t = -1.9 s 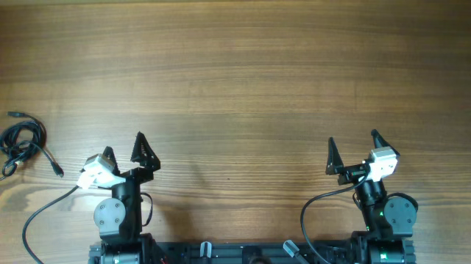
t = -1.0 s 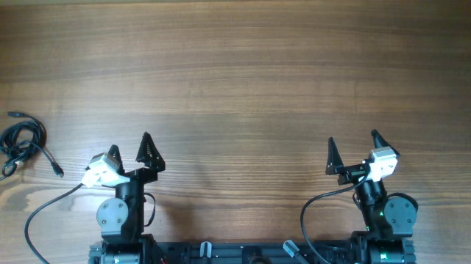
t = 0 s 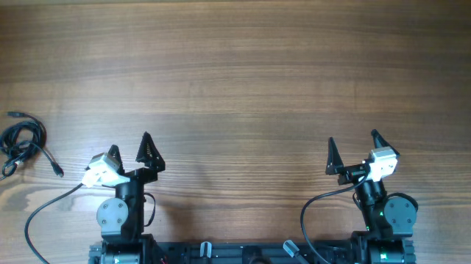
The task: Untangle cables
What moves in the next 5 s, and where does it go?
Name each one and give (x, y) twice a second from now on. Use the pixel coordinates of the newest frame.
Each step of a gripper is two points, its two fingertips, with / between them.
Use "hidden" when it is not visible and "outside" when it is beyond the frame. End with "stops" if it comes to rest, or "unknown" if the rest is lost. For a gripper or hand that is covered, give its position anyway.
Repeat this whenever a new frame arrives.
robot's left gripper: (116, 146)/(146, 134) (116, 146)/(146, 134) (114, 146)/(144, 134) (88, 150)/(124, 135) (88, 98)/(127, 74) (35, 139)/(40, 119) (22, 145)/(22, 142) (45, 140)/(45, 140) (76, 133)/(90, 102) (19, 147)/(19, 142) (25, 149)/(25, 140)

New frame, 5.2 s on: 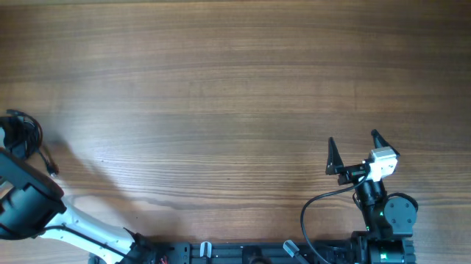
tangled black cable bundle: (21, 142) (61, 134) (194, 107) (228, 110) (237, 121) stops
robot's left gripper: (25, 143)/(25, 141) (33, 149)/(33, 148) (183, 85)/(183, 84) (225, 123)/(251, 130) (188, 103)/(221, 95) (204, 121)/(204, 121) (190, 103)/(194, 102) (222, 114)/(222, 114) (214, 98)/(220, 96) (217, 120)/(217, 120) (228, 111)/(228, 111)
robot's right gripper: (331, 139)/(371, 131) (331, 139)/(371, 131) (331, 139)/(371, 131) (331, 139)/(371, 131) (331, 139)/(371, 131) (326, 136)/(355, 128) (287, 111)/(303, 114) (238, 130)/(256, 133) (234, 121)/(248, 124) (232, 134)/(241, 136) (227, 127)/(234, 130)

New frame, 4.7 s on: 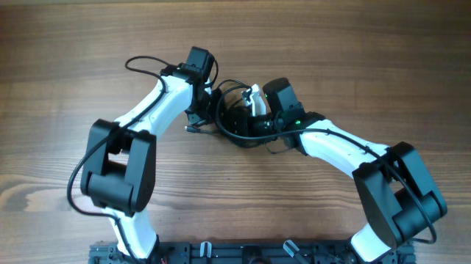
tangled black cable bundle: (235, 120) (237, 122) (238, 122) (241, 120) (243, 119) (245, 119) (249, 122) (248, 124) (241, 125) (236, 123) (234, 122)
robot's left gripper: (221, 119)/(221, 119) (229, 114)/(229, 114) (230, 114)/(230, 114) (234, 115)/(234, 115) (236, 116)/(236, 116) (236, 116)/(236, 116) (230, 114)/(230, 114) (211, 97)/(211, 97) (224, 118)/(224, 118) (231, 129)/(231, 129) (230, 128)/(230, 128)
robot's right gripper: (222, 132)/(229, 133) (227, 129)/(228, 130) (225, 124)/(228, 125) (240, 127)/(241, 127) (244, 124)/(254, 126) (243, 125)/(244, 125) (250, 119)/(251, 119) (231, 129)/(234, 131) (236, 130)/(242, 131) (238, 134)/(240, 134) (234, 136)/(237, 136)

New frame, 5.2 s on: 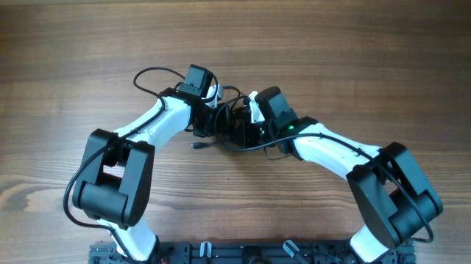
tangled black cable bundle: (233, 122) (230, 120) (230, 120) (230, 118) (227, 117) (231, 117) (233, 116) (230, 115) (228, 114) stops
robot's left gripper: (230, 128)/(230, 128) (229, 127)/(229, 127) (228, 117)/(228, 117) (223, 122)/(223, 122) stops
robot's right gripper: (233, 136)/(236, 136) (229, 130)/(235, 130) (227, 129)/(239, 127) (230, 133)/(237, 133) (227, 130)/(232, 130) (236, 129)/(236, 129) (242, 119)/(248, 120) (239, 122)/(244, 121) (234, 124)/(238, 122) (230, 127)/(236, 125) (235, 118)/(241, 118)

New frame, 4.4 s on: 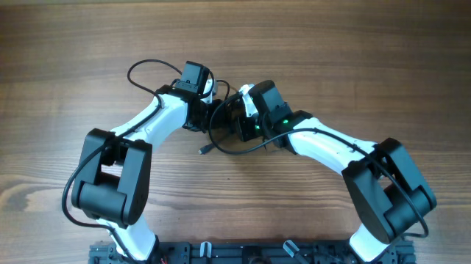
tangled black cable bundle: (227, 114) (226, 112) (225, 110) (231, 117) (241, 131) (240, 126) (223, 122) (224, 122) (224, 122) (231, 124) (234, 125)
robot's left gripper: (222, 122)/(222, 122) (221, 121)/(222, 121) (221, 122)/(222, 122) (218, 109)/(218, 109) (219, 101)/(219, 101) (221, 108)/(238, 106) (203, 115)/(206, 114) (209, 114)/(209, 114) (210, 129)/(210, 129) (212, 122)/(212, 122) (215, 121)/(215, 121)
robot's right gripper: (232, 125)/(238, 123) (231, 120)/(237, 119) (230, 115)/(239, 115) (226, 122)/(236, 121) (231, 126)/(242, 125) (240, 132)/(254, 133) (232, 118)/(246, 118) (228, 123)/(236, 122) (230, 120)/(232, 119) (229, 138)/(232, 138) (223, 130)/(230, 131)

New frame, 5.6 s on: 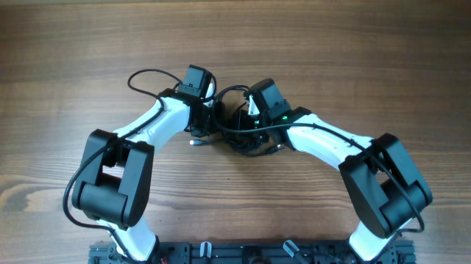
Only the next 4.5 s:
tangled black cable bundle: (239, 130) (241, 131) (241, 132) (238, 130) (241, 127) (255, 115) (256, 114) (255, 115) (239, 121) (234, 126)
robot's left gripper: (226, 127)/(226, 127) (227, 126)/(227, 126) (230, 124)/(230, 124) (230, 124)/(230, 124) (200, 101)/(200, 101) (218, 106)/(229, 104) (232, 112)/(233, 112) (224, 103)/(240, 98) (218, 114)/(218, 114) (207, 128)/(218, 124)
robot's right gripper: (229, 131)/(232, 132) (233, 133)/(239, 134) (236, 136)/(241, 137) (229, 136)/(234, 136) (215, 142)/(219, 142) (253, 123)/(260, 124) (263, 125)/(274, 127) (261, 119)/(273, 121) (244, 127)/(256, 127) (237, 125)/(243, 126)

